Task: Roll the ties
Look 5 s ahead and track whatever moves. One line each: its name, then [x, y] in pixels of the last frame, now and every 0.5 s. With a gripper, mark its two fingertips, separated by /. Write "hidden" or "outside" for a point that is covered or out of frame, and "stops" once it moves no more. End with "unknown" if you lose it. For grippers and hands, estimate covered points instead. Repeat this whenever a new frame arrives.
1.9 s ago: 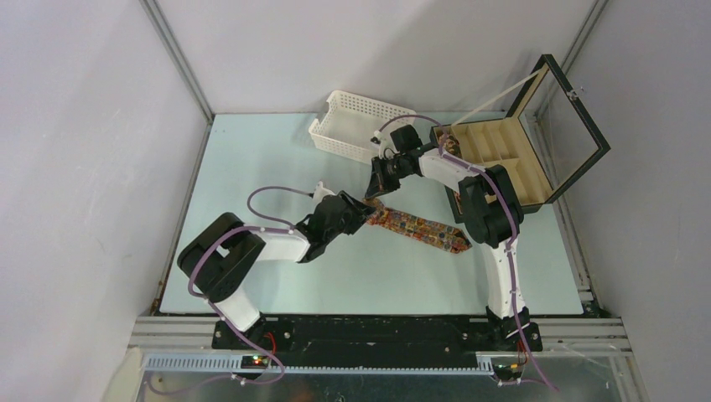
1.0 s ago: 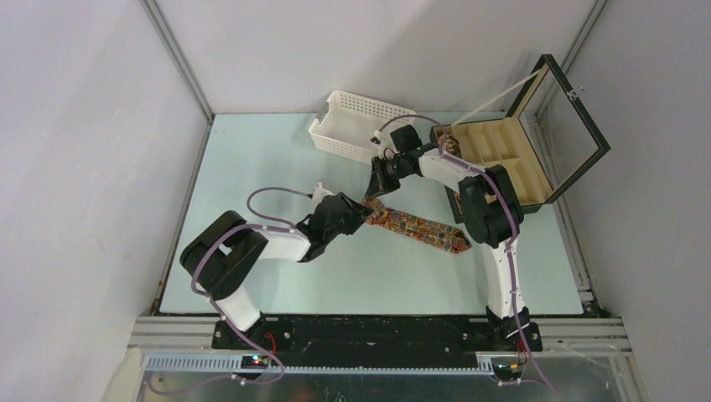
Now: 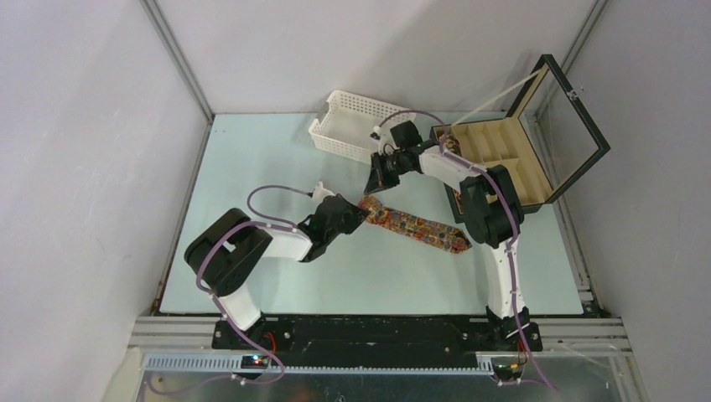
colorful patterned tie: [416, 227] [413, 225] [407, 222] [397, 218] stops
robot's left gripper: [368, 211]/[368, 211] [361, 209]/[361, 209] [352, 207]/[352, 207] [344, 203]/[344, 203] [349, 203]/[349, 203] [352, 205]/[352, 205] [359, 209]/[359, 209] [362, 211]/[362, 211] stops
robot's right gripper: [366, 192]/[366, 192] [378, 176]/[384, 176] [386, 170]/[412, 172] [391, 167]/[417, 171] [390, 167]/[416, 169] [387, 170]/[413, 171] [384, 175]/[409, 176] [378, 175]/[399, 176] [357, 172]/[357, 172] [352, 173]/[353, 173] [352, 181]/[352, 181]

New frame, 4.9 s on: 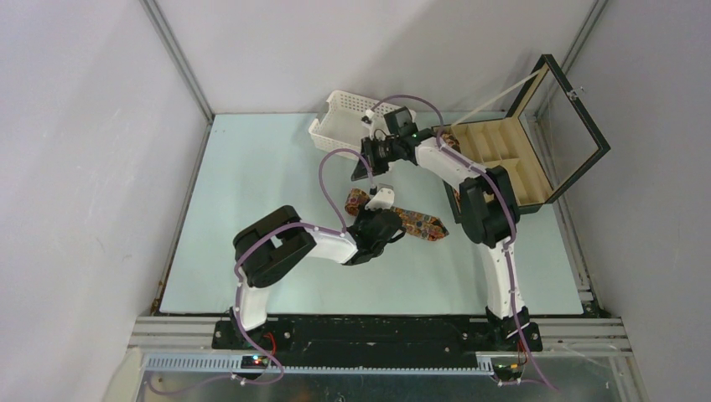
robot's left gripper: [364, 211]/[364, 211] [364, 211]/[364, 211] [364, 212]/[364, 212] [363, 212]/[368, 213] [357, 214]/[364, 215] [342, 206]/[351, 205] [351, 218]/[357, 212] [351, 215]/[356, 205] [353, 209]/[356, 200] stops
robot's right gripper: [353, 179]/[353, 179] [353, 193]/[353, 193] stops

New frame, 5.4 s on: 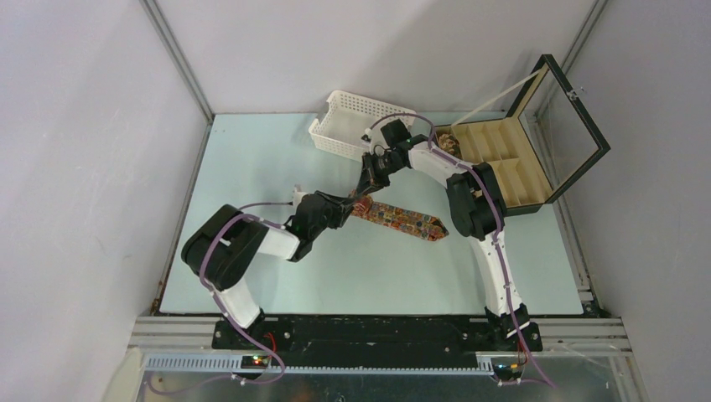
colorful patterned tie: [397, 218] [397, 218] [397, 218] [392, 216] stops
robot's left gripper: [352, 205]/[354, 199] [352, 204]/[353, 202] [353, 202]/[353, 202] [349, 200]/[349, 200] [344, 197]/[344, 197] [352, 197]/[352, 197] [353, 203]/[353, 203] [360, 204]/[360, 204] [363, 207]/[363, 207] stops
robot's right gripper: [355, 196]/[355, 196] [355, 196]/[355, 196] [357, 193]/[357, 193] [372, 165]/[372, 165] [374, 172]/[374, 172] [374, 173]/[374, 173] [374, 173]/[374, 173] [374, 173]/[374, 173] [373, 174]/[373, 174] [359, 180]/[359, 180] [355, 194]/[355, 194]

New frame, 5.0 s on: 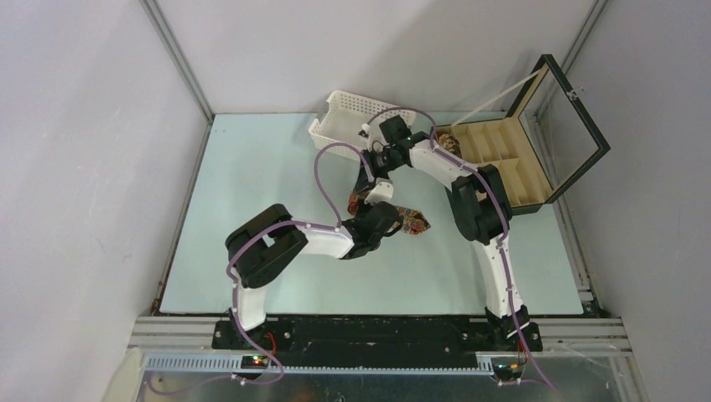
robot's left gripper: [366, 209]/[366, 209] [366, 209]/[366, 209] [365, 209]/[367, 210] [359, 213]/[363, 214] [337, 213]/[347, 207] [352, 216]/[357, 206] [358, 213]/[361, 204] [356, 208]/[357, 201] [354, 206]/[355, 198] [354, 202]/[355, 195] [354, 199]/[354, 198]

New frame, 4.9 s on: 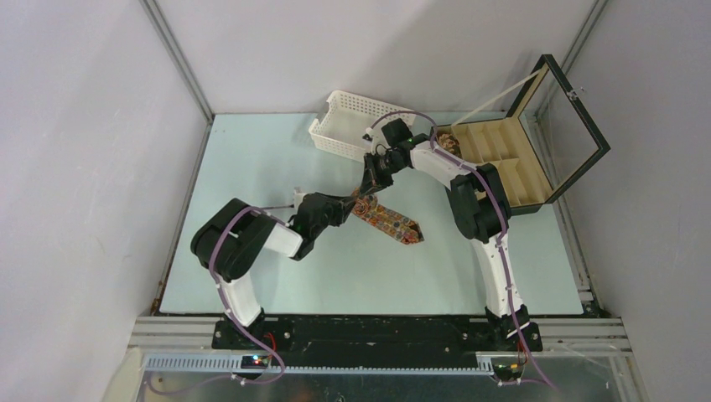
robot's left gripper: [354, 200]/[354, 197] [354, 198]/[354, 198] [356, 197]/[356, 197] [360, 199]/[360, 199] [368, 208]/[368, 208] [375, 213]/[375, 213] [380, 221]/[380, 221] [383, 229]/[383, 229] [383, 228]/[383, 228] [379, 230]/[382, 231] [366, 224]/[379, 227]
robot's right gripper: [359, 196]/[359, 196] [360, 196]/[360, 196] [376, 172]/[376, 172] [376, 173]/[376, 173] [376, 173]/[376, 173] [377, 174]/[377, 174] [378, 177]/[378, 177] [377, 191]/[377, 191] [380, 200]/[380, 200] stops

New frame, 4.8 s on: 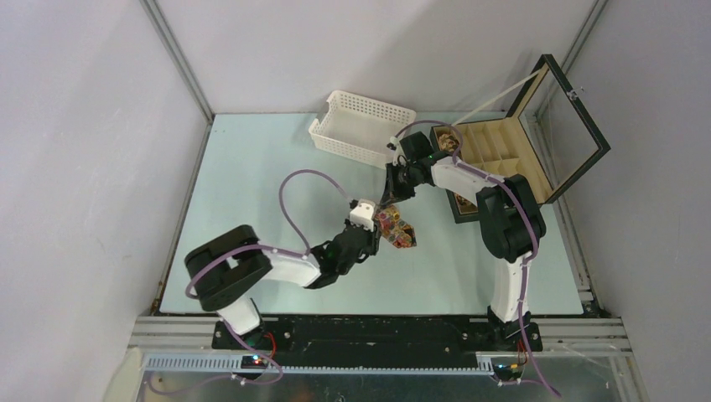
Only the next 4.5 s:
robot's left gripper: [372, 227]/[381, 230] [355, 215]/[370, 212] [370, 226]/[382, 215] [375, 223]/[381, 215] [373, 219]/[379, 211] [373, 219]/[379, 211] [371, 221]/[377, 212] [373, 217]/[378, 212] stops

